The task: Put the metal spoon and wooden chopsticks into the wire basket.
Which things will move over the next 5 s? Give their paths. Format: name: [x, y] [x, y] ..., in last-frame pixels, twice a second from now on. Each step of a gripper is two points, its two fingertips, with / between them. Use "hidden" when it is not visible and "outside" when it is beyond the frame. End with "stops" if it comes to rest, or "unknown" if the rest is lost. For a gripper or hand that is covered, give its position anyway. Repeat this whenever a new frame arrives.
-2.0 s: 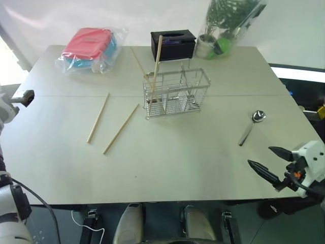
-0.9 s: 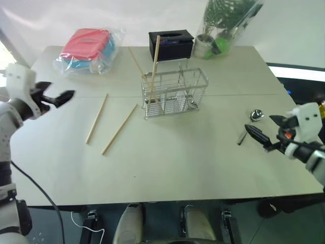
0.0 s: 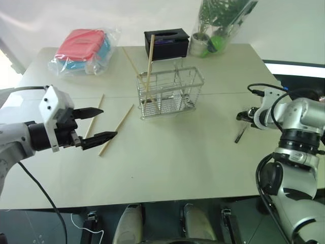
metal spoon: [251, 126] [247, 125] [254, 107] [247, 38] [203, 42] [185, 81] [190, 80] [194, 81] stops
left gripper: [117, 133]/[104, 111] [120, 132]/[106, 109] [119, 127]/[105, 105] [118, 117]/[103, 95] [119, 114]/[103, 93] [118, 113]/[100, 92] [112, 107]/[94, 89] [96, 101]/[75, 92] [108, 105]/[93, 98] [108, 110]/[98, 104] [103, 109]/[99, 107]
right gripper: [237, 118]/[255, 114] [244, 120]/[251, 120] [252, 102]/[259, 101] [250, 26]/[256, 23] [201, 37]/[207, 36] [185, 61]/[194, 60] [198, 52]/[217, 48] [199, 119]/[205, 94] [202, 132]/[208, 104] [204, 131]/[212, 104] [206, 128]/[215, 102]

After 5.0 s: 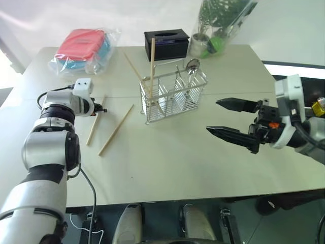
wooden chopstick: [96, 120] [106, 60] [142, 39] [161, 50] [164, 76] [166, 83] stops
wooden chopstick: [119, 129] [119, 129] [119, 129] [119, 129] [119, 129] [119, 129] [119, 129] [119, 129] [118, 115] [112, 47] [131, 11]
left gripper: [103, 109]/[99, 107] [108, 46]/[104, 45] [144, 14]/[140, 13] [166, 23]/[162, 22] [167, 45]/[156, 43] [149, 15]/[118, 13] [120, 81]/[100, 72] [136, 114]/[124, 105] [133, 117]/[126, 111] outside outside
right gripper: [206, 128]/[215, 102] [206, 129]/[216, 105] [206, 131]/[218, 110] [206, 130]/[220, 109] [207, 125]/[221, 105] [204, 123]/[218, 104] [201, 123]/[214, 104] [201, 129]/[213, 110] [201, 135]/[213, 115] [203, 139]/[214, 118] [204, 141]/[215, 120]

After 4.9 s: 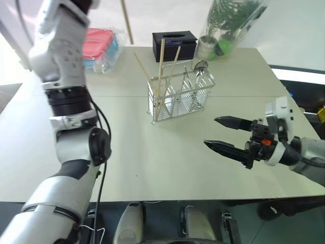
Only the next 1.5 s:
wooden chopstick: [123, 4] [160, 41] [159, 70] [154, 76]
left gripper: outside [165, 6]/[160, 5] [172, 51]/[158, 48] [135, 17]/[116, 7]
right gripper: [204, 141]/[214, 119] [206, 140]/[218, 120] [207, 135]/[220, 115] [211, 126]/[225, 107]

